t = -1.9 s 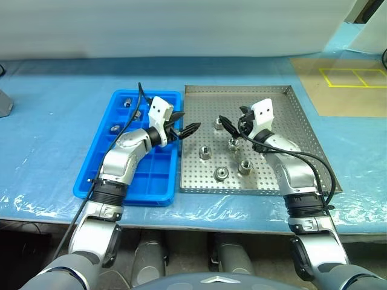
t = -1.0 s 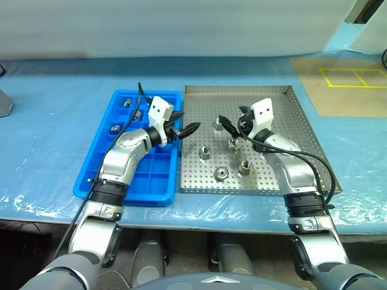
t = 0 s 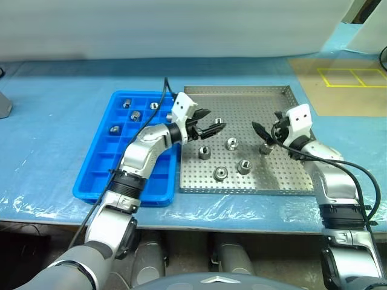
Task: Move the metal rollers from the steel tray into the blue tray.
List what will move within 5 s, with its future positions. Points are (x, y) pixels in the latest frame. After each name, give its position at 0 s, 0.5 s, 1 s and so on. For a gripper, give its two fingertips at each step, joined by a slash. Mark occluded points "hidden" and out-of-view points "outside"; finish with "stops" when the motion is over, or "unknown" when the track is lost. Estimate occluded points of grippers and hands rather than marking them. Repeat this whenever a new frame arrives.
metal roller: (265, 148) (265, 146) (267, 146) (264, 142) (261, 139) (217, 129) (180, 130) (173, 140) (174, 144) hidden (166, 146)
metal roller: (218, 123) (216, 124) (217, 124) (216, 124) (215, 123) hidden (229, 125) (228, 125) (227, 125) (221, 124) (219, 124)
metal roller: (204, 153) (203, 152) (203, 153) (202, 153) (202, 152) (205, 153) (211, 154) (213, 154) (212, 154) (206, 153) (205, 153)
metal roller: (220, 174) (219, 173) (220, 173) (219, 173) (218, 173) (221, 174) (226, 175) (228, 175) (227, 175) (222, 174) (220, 174)
left gripper: (211, 111)/(226, 124) (222, 115)/(236, 130) (216, 115)/(231, 129) (201, 114)/(216, 127) (187, 112)/(202, 125) (155, 109)/(171, 123) (137, 115)/(153, 130) (141, 121)/(156, 136) (154, 122)/(169, 137) (183, 125)/(196, 141) (190, 126)/(202, 142)
right gripper: (275, 112)/(252, 122) (275, 135)/(253, 142) (271, 141)/(255, 147) (268, 137)/(252, 143) (265, 134)/(249, 139) (217, 123)/(207, 133) (178, 124)/(171, 137) (170, 129)/(162, 147) (189, 125)/(178, 144) (230, 140)/(217, 157) (246, 151)/(232, 166)

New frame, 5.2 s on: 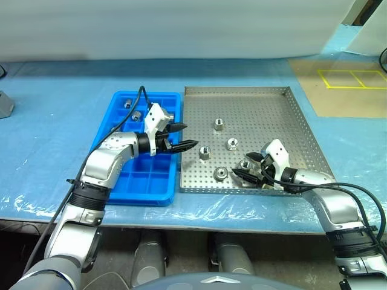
metal roller: (166, 146) (166, 146) (166, 146) (168, 145) (175, 144) (175, 144) (170, 145) (167, 146) stops
metal roller: (245, 167) (250, 164) (227, 149) (197, 139) (174, 159) (168, 172) (164, 179) (160, 184) stops
metal roller: (232, 144) (232, 144) hidden hidden hidden (243, 147) (238, 146) (234, 145) (232, 144) (234, 144) (229, 139)
metal roller: (219, 124) (219, 124) (220, 124) (222, 124) (230, 126) (230, 126) (225, 125) (221, 124) stops
metal roller: (205, 153) (205, 153) (205, 153) (206, 153) hidden (214, 153) (210, 153) (206, 153) stops
metal roller: (221, 174) (221, 174) (221, 174) (223, 174) (229, 176) (229, 176) (226, 175) (222, 174) stops
left gripper: (187, 126)/(199, 142) (186, 135)/(195, 153) (172, 128)/(182, 146) (156, 119)/(167, 137) (144, 130)/(157, 147) (151, 134)/(163, 152) (168, 130)/(179, 148) (182, 127)/(192, 145) (181, 127)/(191, 145) (179, 128)/(189, 146) (172, 126)/(183, 143)
right gripper: (246, 154)/(232, 169) (246, 158)/(238, 167) (222, 143)/(216, 154) (192, 132)/(186, 145) (169, 152)/(164, 167) (179, 157)/(173, 171) (212, 142)/(204, 155) (239, 132)/(228, 144) (239, 141)/(228, 150) (236, 137)/(224, 148) (228, 133)/(219, 142)

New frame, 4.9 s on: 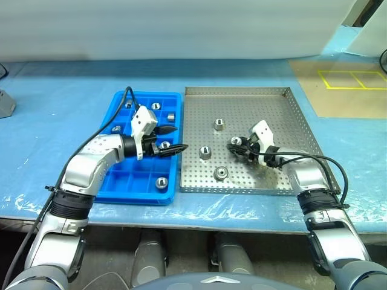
metal roller: (165, 146) (167, 146) (174, 145) hidden hidden hidden (175, 145) (167, 146) hidden hidden (155, 148)
metal roller: (161, 183) (163, 183) (169, 181) (169, 181) (169, 181) (169, 181) (168, 183) (162, 185) (160, 186) hidden hidden
metal roller: (236, 143) (199, 123) (162, 131) (147, 158) (149, 149) (154, 161) (151, 159) (143, 162) hidden hidden (133, 167)
metal roller: (219, 124) (221, 124) (230, 126) (230, 126) (232, 126) (232, 126) hidden (220, 124) (216, 123) (215, 124) (211, 125)
metal roller: (205, 153) (207, 153) (214, 153) hidden hidden hidden (215, 154) (206, 152) (202, 152) (202, 152) (197, 152)
metal roller: (221, 173) (223, 174) (229, 176) hidden hidden hidden (230, 176) (222, 173) (219, 172) (218, 173) (214, 172)
left gripper: (178, 128)/(188, 146) (150, 118)/(161, 135) (119, 120)/(135, 134) (124, 134)/(138, 150) (126, 140)/(140, 157) (131, 140)/(145, 157) (156, 122)/(169, 138) (204, 107)/(216, 121) (211, 118)/(221, 127) (213, 120)/(223, 130) (211, 121)/(219, 131)
right gripper: (236, 137)/(227, 146) (198, 117)/(190, 129) (161, 126)/(155, 140) (145, 151)/(140, 166) (148, 142)/(141, 156) (146, 140)/(139, 162) (186, 111)/(176, 129) (238, 110)/(220, 123) (251, 115)/(232, 125) (252, 121)/(231, 130) (252, 128)/(231, 137)

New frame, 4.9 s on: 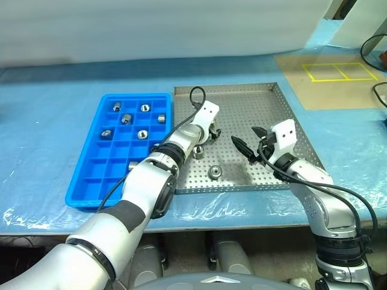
metal roller: (156, 148) (151, 149) (150, 150) (154, 149) (159, 147) (174, 145) (179, 144) (179, 144) hidden (170, 145) (161, 146)
metal roller: hidden hidden hidden hidden (156, 187) (168, 183) (172, 182) (171, 182) (171, 181) (166, 183) (158, 185)
metal roller: (134, 166) (129, 169) (128, 169) (132, 167) (135, 165) (149, 160) (154, 158) (154, 158) (154, 157) (147, 159) (138, 163)
metal roller: (211, 125) hidden (207, 123) (187, 118) (167, 113) (124, 120) (111, 151) (117, 149) (120, 153) hidden hidden
metal roller: (198, 152) (193, 152) (193, 152) (196, 152) (200, 152) (215, 153) (219, 153) (218, 153) (218, 153) (212, 152) (202, 152)
metal roller: (215, 172) (211, 172) (210, 172) (213, 172) (216, 172) (230, 176) (234, 177) (233, 177) (233, 176) (227, 174) (218, 172)
left gripper: (212, 121)/(221, 132) (206, 121)/(213, 128) (206, 120)/(212, 127) (187, 115)/(193, 123) (167, 110)/(173, 120) (123, 118)/(133, 127) (109, 150)/(120, 156) (115, 145)/(126, 153) (117, 137)/(131, 148) (173, 122)/(184, 137) (200, 131)/(205, 147)
right gripper: (252, 127)/(231, 137) (252, 130)/(231, 140) (247, 132)/(227, 141) (229, 119)/(212, 131) (210, 105)/(196, 121) (165, 112)/(157, 131) (156, 117)/(149, 138) (157, 120)/(151, 141) (160, 119)/(154, 140) (202, 113)/(191, 131) (228, 126)/(213, 142)

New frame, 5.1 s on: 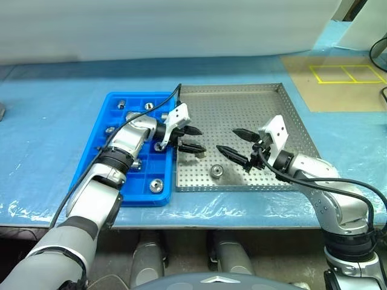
metal roller: (159, 147) (158, 147) (157, 148) (156, 148) (156, 148) (160, 147) (174, 145) (176, 144) (176, 144) (175, 144) (165, 146)
metal roller: (156, 186) (155, 187) (154, 188) (154, 188) (154, 188) (157, 187) (168, 183) (170, 182) (169, 182) (168, 182) (161, 185)
metal roller: (136, 164) hidden hidden hidden hidden (137, 165) (150, 159) (152, 158) (151, 159) (152, 158) hidden
metal roller: hidden (100, 166) hidden hidden hidden hidden (117, 156) (120, 155) hidden (118, 156) (108, 161)
metal roller: (200, 152) (199, 151) (197, 151) (198, 145) (203, 134) (168, 127) (134, 130) (132, 139) (140, 139) (141, 141) hidden
metal roller: (216, 172) (215, 172) (214, 172) (214, 172) (213, 172) (218, 173) (230, 176) (232, 176) (231, 176) (230, 175) (222, 173)
left gripper: (203, 134)/(207, 150) (206, 144)/(207, 162) (202, 148)/(202, 162) (203, 141)/(205, 154) (209, 128)/(211, 140) (175, 120)/(178, 132) (136, 123)/(145, 133) (135, 132)/(144, 142) (143, 131)/(152, 141) (153, 126)/(163, 141) (194, 137)/(198, 155)
right gripper: (232, 130)/(216, 146) (237, 129)/(220, 143) (237, 131)/(219, 144) (236, 129)/(218, 142) (232, 125)/(214, 138) (218, 111)/(203, 127) (184, 113)/(175, 132) (176, 117)/(168, 137) (179, 119)/(170, 138) (187, 120)/(177, 139) (220, 125)/(206, 140)

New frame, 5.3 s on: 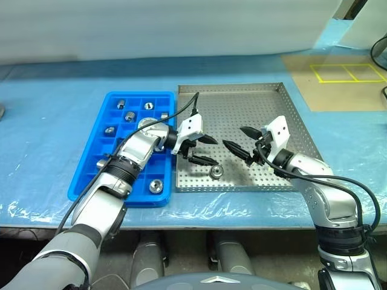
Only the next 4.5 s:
metal roller: (159, 147) hidden hidden hidden hidden hidden (173, 145) (176, 145) (178, 144) (179, 144)
metal roller: (156, 186) (155, 187) (155, 187) (152, 189) (151, 190) (157, 187) (164, 184) (170, 182) stops
metal roller: hidden hidden hidden (129, 168) (128, 168) (135, 165) (145, 161) (152, 158) stops
metal roller: (102, 164) (100, 166) (100, 167) (96, 170) (94, 171) hidden hidden (123, 153) (123, 153) hidden
metal roller: hidden hidden (123, 148) (118, 150) (117, 151) (125, 147) (135, 143) (143, 140) (145, 139) (146, 139)
metal roller: (216, 172) (215, 172) (215, 172) (212, 171) (211, 166) (190, 156) (163, 146) (137, 158) (127, 170) (132, 175)
left gripper: (218, 143)/(219, 164) (219, 154)/(218, 174) (221, 163)/(219, 182) (223, 161)/(222, 181) (220, 161)/(221, 176) (198, 151)/(201, 164) (170, 139)/(177, 151) (144, 150)/(152, 162) (134, 162)/(142, 174) (138, 149)/(150, 163)
right gripper: (239, 127)/(223, 140) (242, 129)/(224, 141) (245, 132)/(226, 142) (247, 134)/(228, 144) (246, 130)/(227, 141) (225, 129)/(211, 143) (200, 128)/(191, 146) (181, 136)/(178, 157) (176, 143)/(174, 166) (178, 143)/(176, 165)

